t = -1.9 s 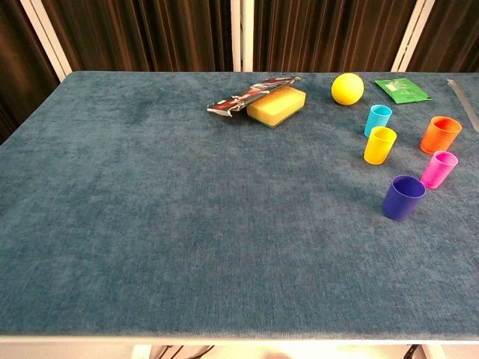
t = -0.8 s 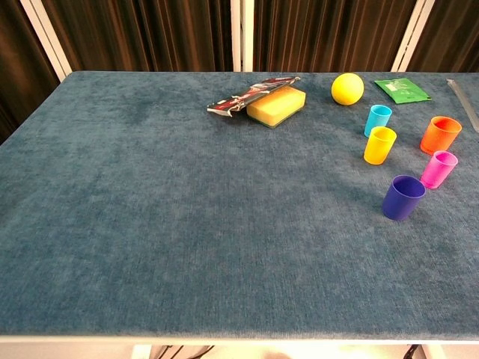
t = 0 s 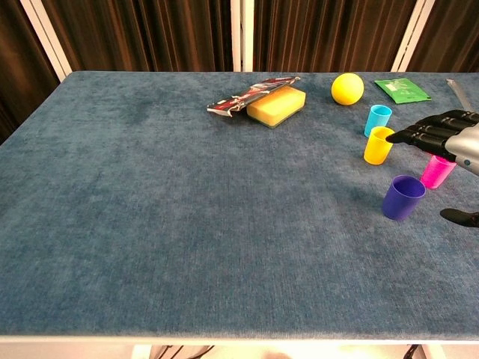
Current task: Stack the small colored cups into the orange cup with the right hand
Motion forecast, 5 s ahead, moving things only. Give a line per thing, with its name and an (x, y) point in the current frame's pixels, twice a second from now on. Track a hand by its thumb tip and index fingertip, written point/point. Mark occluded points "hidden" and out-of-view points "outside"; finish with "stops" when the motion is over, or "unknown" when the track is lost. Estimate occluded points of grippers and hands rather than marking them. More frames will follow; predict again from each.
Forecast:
dark purple cup: (403, 197) (403, 197) (403, 197) (410, 183) (449, 119) (475, 91) (468, 101) (456, 114) (441, 135) (441, 135) hidden
right robot hand: (442, 213)/(388, 139) (415, 215)/(372, 165) (411, 209)/(382, 177) (417, 197)/(394, 168) outside (478, 111)/(472, 83) (473, 112)/(463, 87) (464, 118)/(448, 86) (447, 121)/(425, 55) (414, 136)/(377, 76) (394, 148)/(364, 110)

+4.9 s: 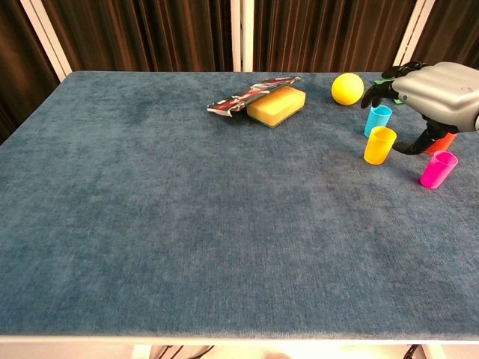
yellow cup: (380, 145) (380, 145) (381, 145) (391, 103) (454, 91) (457, 107) (444, 129) (442, 133) stops
right robot hand: (394, 147)/(364, 106) (391, 155)/(365, 123) (385, 151)/(370, 131) (397, 111)/(383, 88) (460, 97)/(449, 75) (463, 112)/(451, 91) (459, 114)/(439, 68) (422, 111)/(399, 64) (397, 122)/(378, 87) (389, 128)/(371, 102) (382, 128)/(368, 108)

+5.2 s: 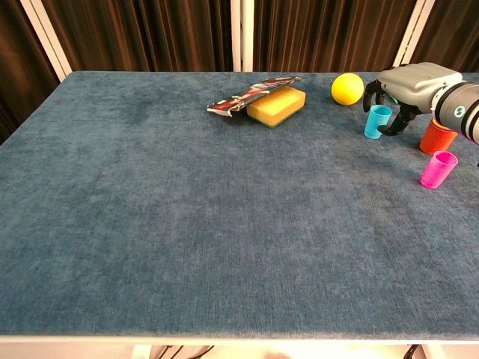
light blue cup: (378, 121) (382, 116) (415, 92) (462, 103) (450, 115) (443, 129) (441, 132) stops
pink cup: (439, 169) (439, 169) (439, 169) (439, 169) (439, 169) (439, 169) (439, 169) (439, 169) (439, 169) (440, 159) (458, 110)
right robot hand: (379, 128)/(367, 110) (384, 121)/(374, 105) (418, 99)/(407, 81) (466, 110)/(455, 92) (456, 122)/(441, 98) (459, 137)/(429, 95) (467, 164)/(432, 118) (455, 179)/(425, 142) (445, 177)/(425, 155) (445, 165)/(430, 148) (465, 116)/(452, 99)

